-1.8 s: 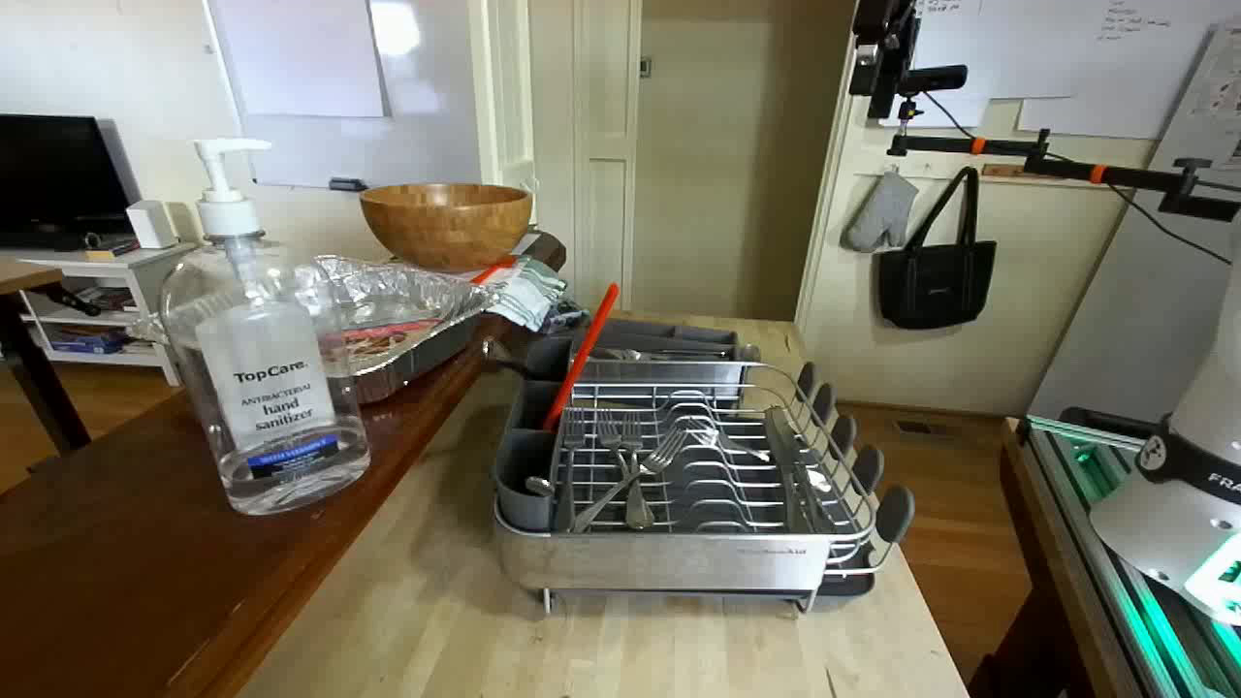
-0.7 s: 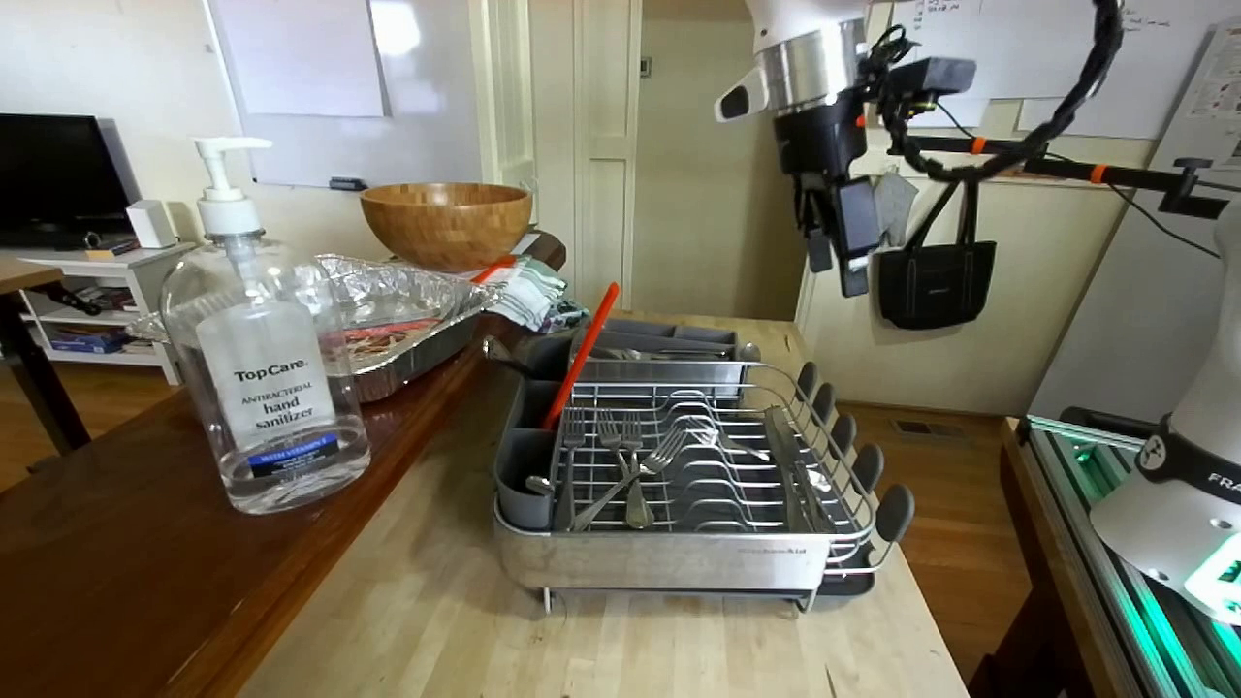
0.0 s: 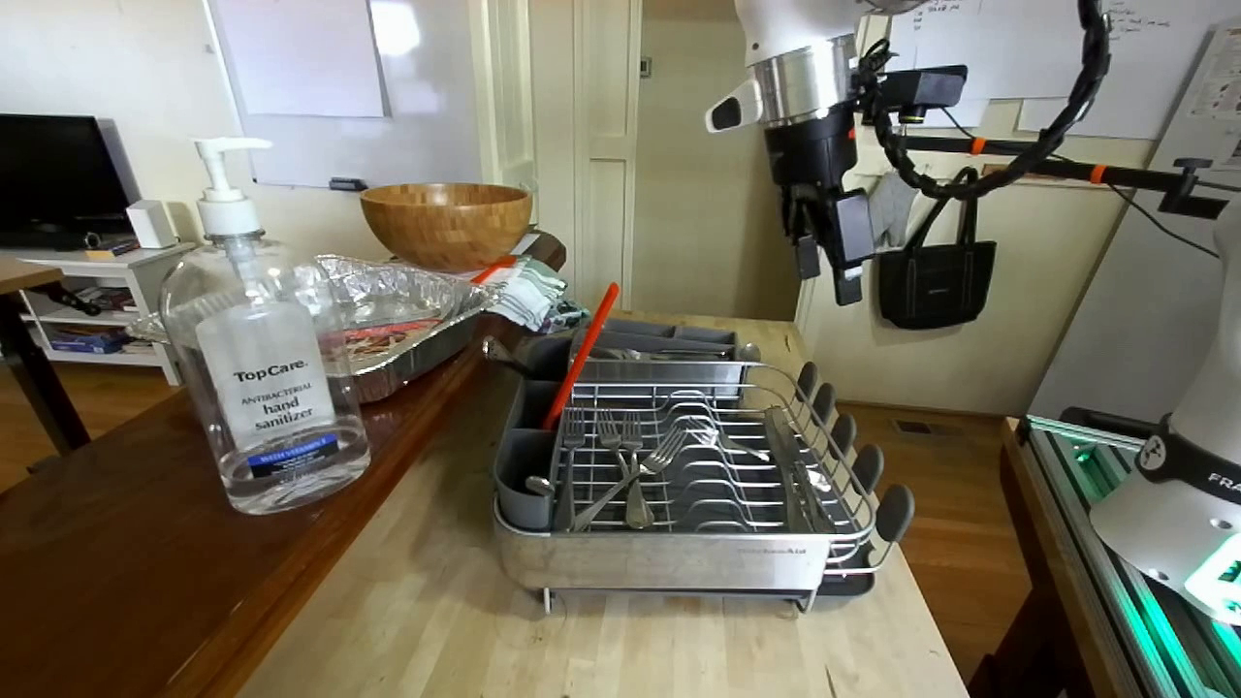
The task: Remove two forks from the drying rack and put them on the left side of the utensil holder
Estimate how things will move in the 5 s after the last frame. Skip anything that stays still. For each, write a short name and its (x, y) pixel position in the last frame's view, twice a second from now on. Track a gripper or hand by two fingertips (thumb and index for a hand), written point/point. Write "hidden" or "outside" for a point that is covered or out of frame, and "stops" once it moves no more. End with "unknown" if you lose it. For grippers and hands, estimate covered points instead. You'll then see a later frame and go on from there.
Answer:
gripper: (810, 277)/(847, 301) (732, 335)/(786, 361) (669, 399)/(728, 440) (652, 399)/(708, 440) (619, 408)/(675, 443) (621, 431)/(678, 472) (645, 443)/(698, 491) (647, 468)/(710, 517) (633, 458)/(691, 509) (644, 408)/(690, 458) (645, 418)/(696, 459)

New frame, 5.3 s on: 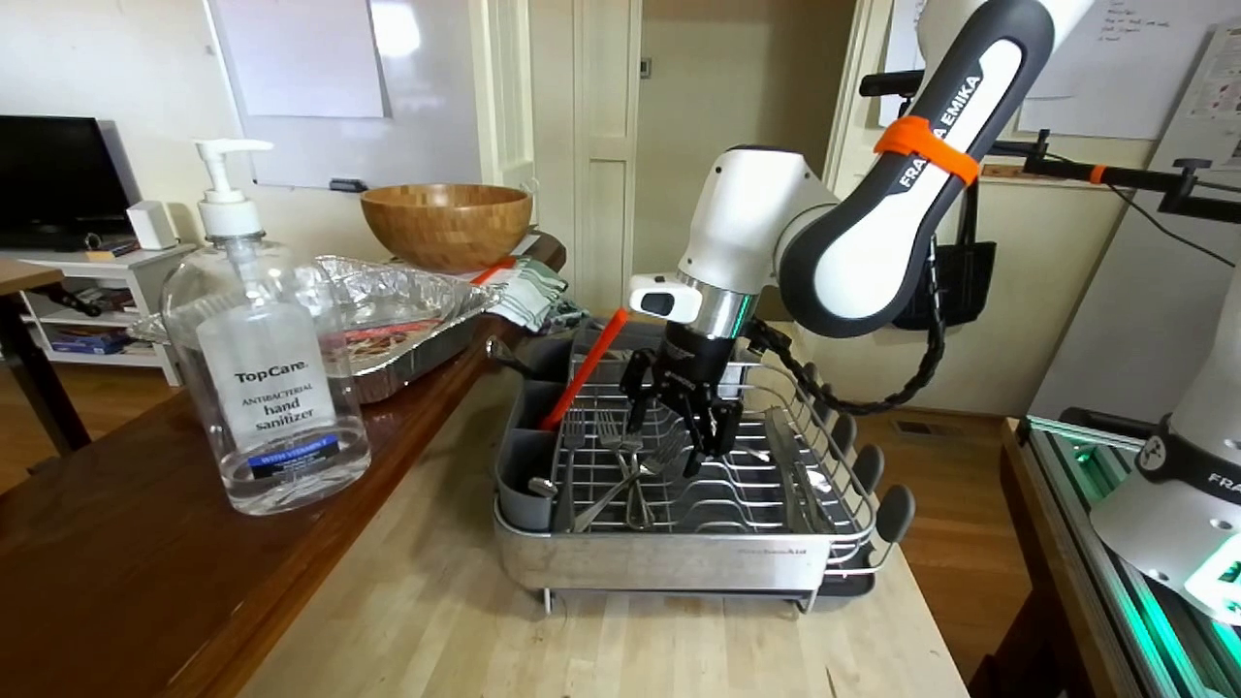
silver fork: (632, 479) (632, 479) (630, 481) (623, 486) (623, 482) (624, 479) (642, 456) (675, 417) (719, 374) (720, 361) (726, 363)
operator's hand: outside outside outside outside outside outside outside (1216, 140)/(1189, 155) (1203, 150)/(1175, 171) (1214, 186)/(1189, 213) outside
gripper: (634, 433)/(687, 473) (617, 431)/(669, 475) (605, 468)/(644, 502) (608, 485)/(617, 493) (610, 485)/(616, 491) (629, 460)/(636, 465) (634, 444)/(643, 448) (676, 397)/(684, 400) (729, 344)/(737, 345) stops

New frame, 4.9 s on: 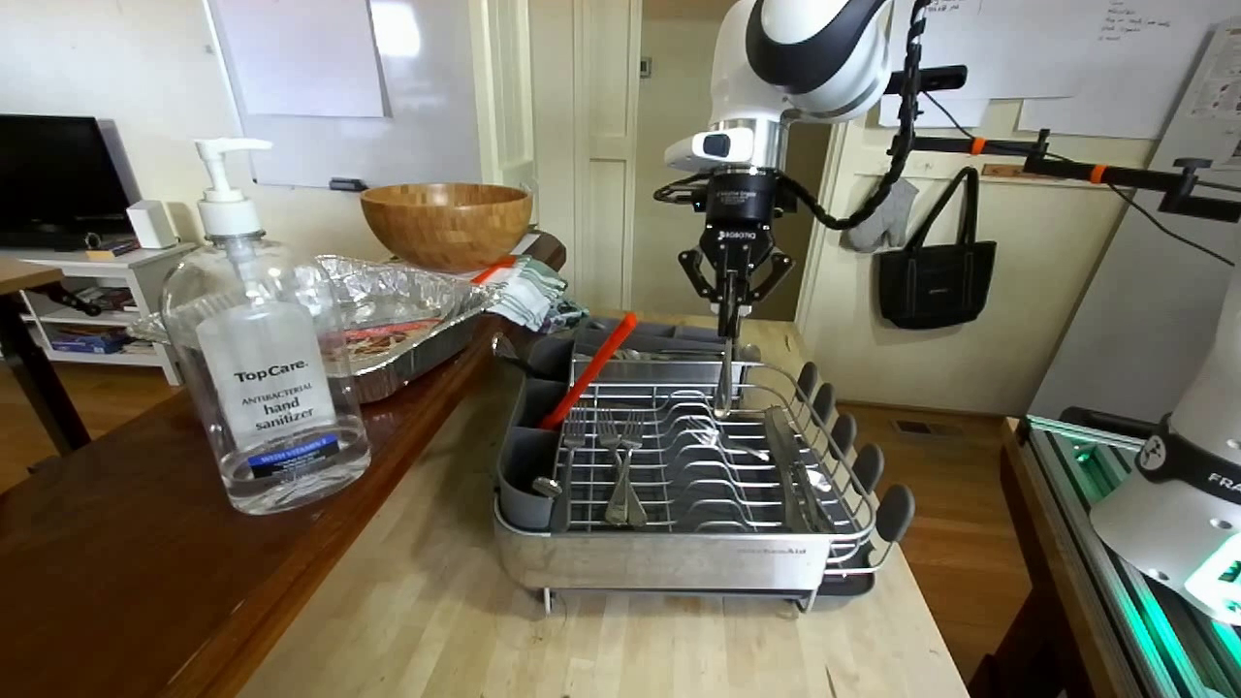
silver fork: (725, 366) (732, 339) (726, 324) (765, 301) (809, 260) (783, 259) (756, 258) (739, 285) (716, 312) (703, 331) (698, 345)
operator's hand: outside (1202, 231)/(1175, 248) outside (1230, 235)/(1212, 253) (1218, 246)/(1189, 260) (1221, 241)/(1192, 258) (1224, 237)/(1194, 256) (1228, 270)/(1199, 285) (1235, 281)/(1218, 293) outside outside
gripper: (725, 337)/(734, 338) (728, 310)/(736, 310) (715, 301)/(723, 301) (758, 269)/(765, 267) (795, 241)/(801, 239) (758, 238)/(763, 234) (743, 240)/(748, 237) (725, 264)/(728, 261) (712, 296)/(715, 293) (699, 305)/(703, 302) (690, 329)/(694, 326)

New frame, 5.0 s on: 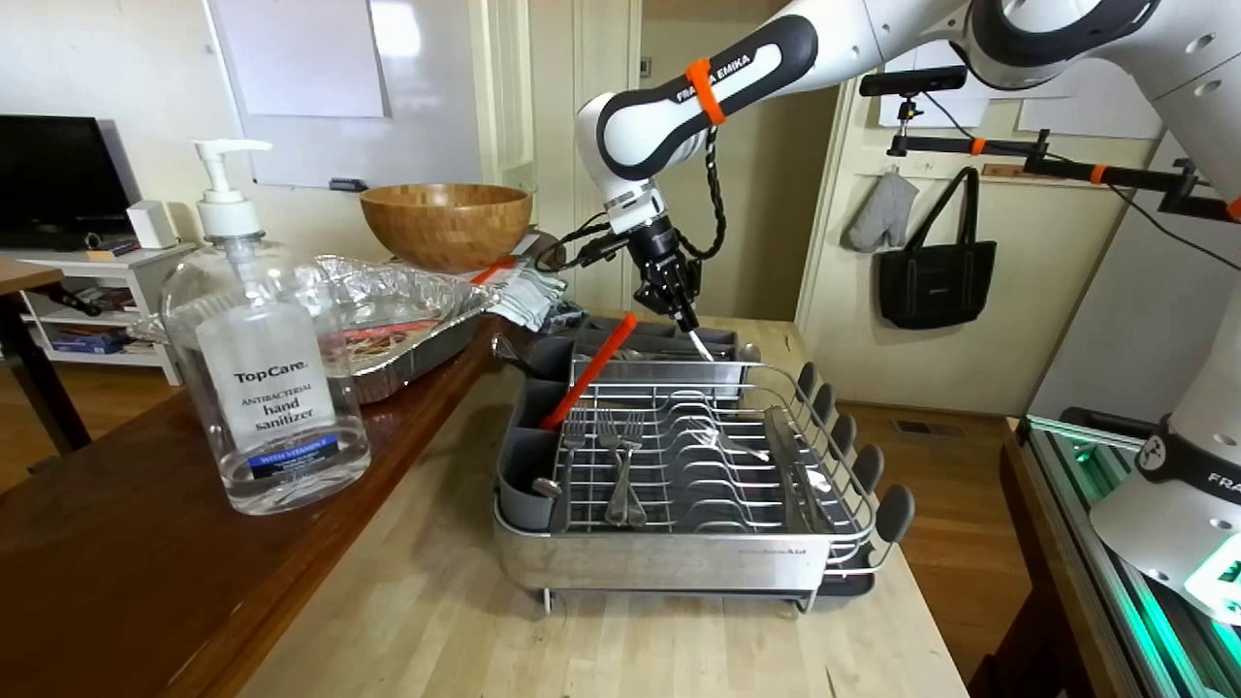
operator's hand: outside outside outside outside outside outside outside outside outside (1207, 222)/(1186, 239) (1215, 254)/(1194, 266)
gripper: (690, 329)/(694, 326) (677, 354)/(681, 351) (683, 361)/(686, 358) (675, 357)/(689, 342) (664, 297)/(699, 268) (688, 301)/(717, 264) (672, 304)/(707, 267) (650, 307)/(703, 280) (663, 298)/(724, 280) (645, 302)/(713, 294) (649, 351)/(721, 355)

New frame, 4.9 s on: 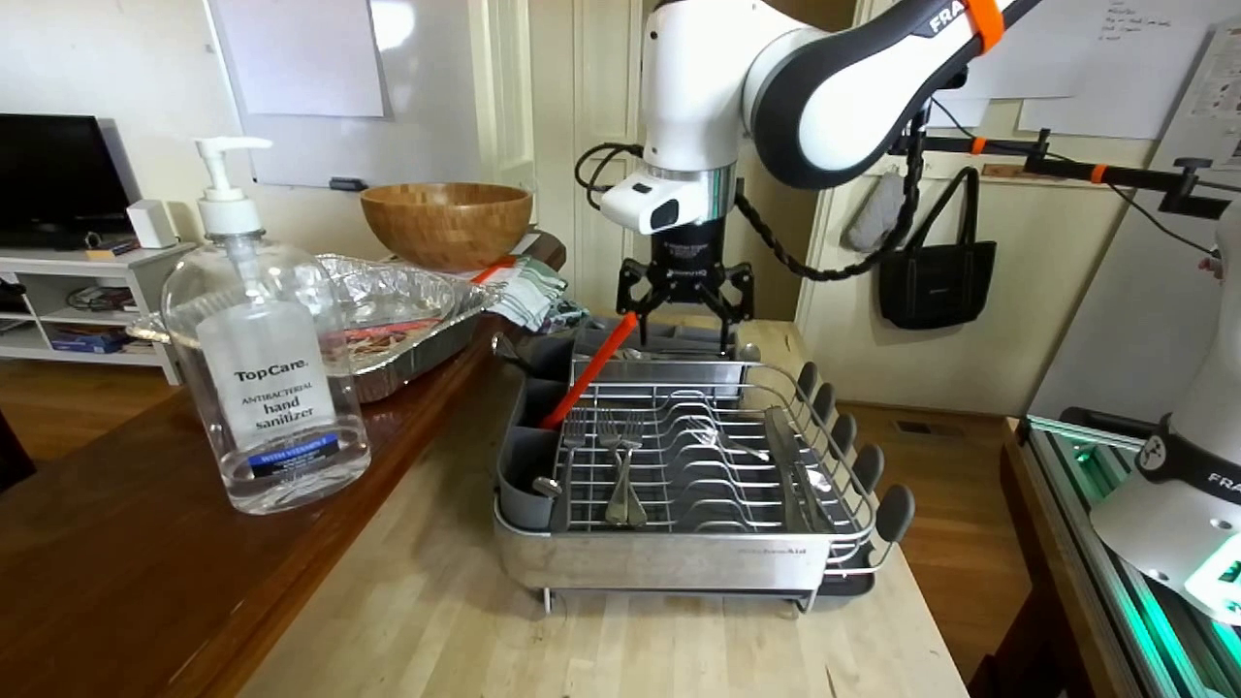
operator's hand: (1222, 254)/(1202, 266) (1171, 258)/(1140, 271) (1183, 262)/(1153, 277) (1183, 277)/(1150, 290) (1178, 286)/(1147, 297) (1184, 290)/(1153, 302) (1190, 282)/(1160, 294) (1188, 248)/(1160, 259) (1185, 213)/(1160, 225) (1198, 194)/(1168, 220) (1176, 241)/(1152, 257)
gripper: (646, 338)/(718, 341) (671, 399)/(745, 405) (672, 394)/(742, 398) (666, 399)/(735, 401) (656, 415)/(723, 414) (654, 422)/(712, 422) (668, 432)/(705, 431) (677, 430)/(688, 430) (670, 409)/(676, 409) (644, 311)/(644, 311) (635, 311)/(667, 317)

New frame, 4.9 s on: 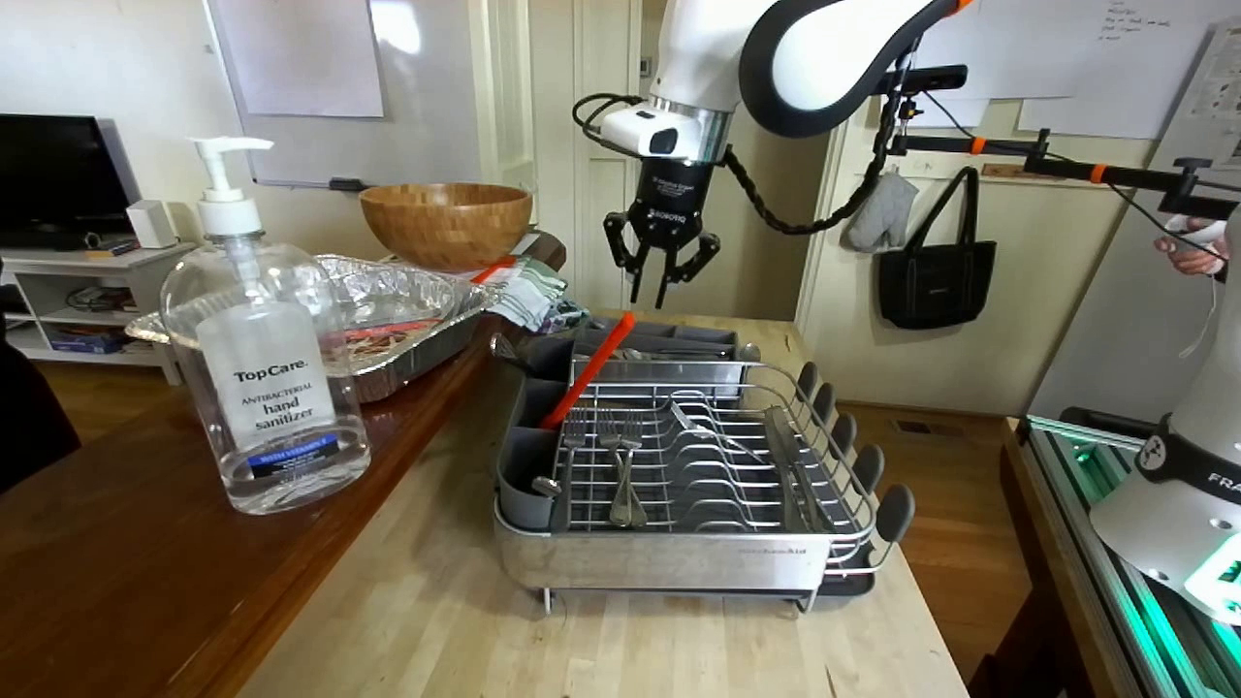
silver fork: (717, 436) (717, 436) (717, 436) (717, 436) (717, 436) (717, 436) (717, 436) (717, 436) (716, 436) (693, 408) (654, 361)
operator's hand: (1181, 229)/(1158, 244) (1163, 276)/(1136, 293) (1161, 266)/(1132, 281) (1164, 259)/(1133, 272) (1176, 282)/(1145, 295) (1180, 302)/(1149, 314) (1188, 309)/(1157, 321) (1188, 312)/(1157, 324) (1172, 290)/(1141, 302) (1161, 255)/(1131, 268) (1158, 219)/(1128, 234)
gripper: (635, 300)/(656, 304) (636, 357)/(695, 368) (643, 388)/(710, 396) (654, 366)/(724, 358) (653, 366)/(722, 359) (657, 385)/(724, 377) (639, 405)/(703, 402) (650, 423)/(698, 421) (669, 428)/(681, 427) (659, 400)/(666, 400) (620, 311)/(622, 311)

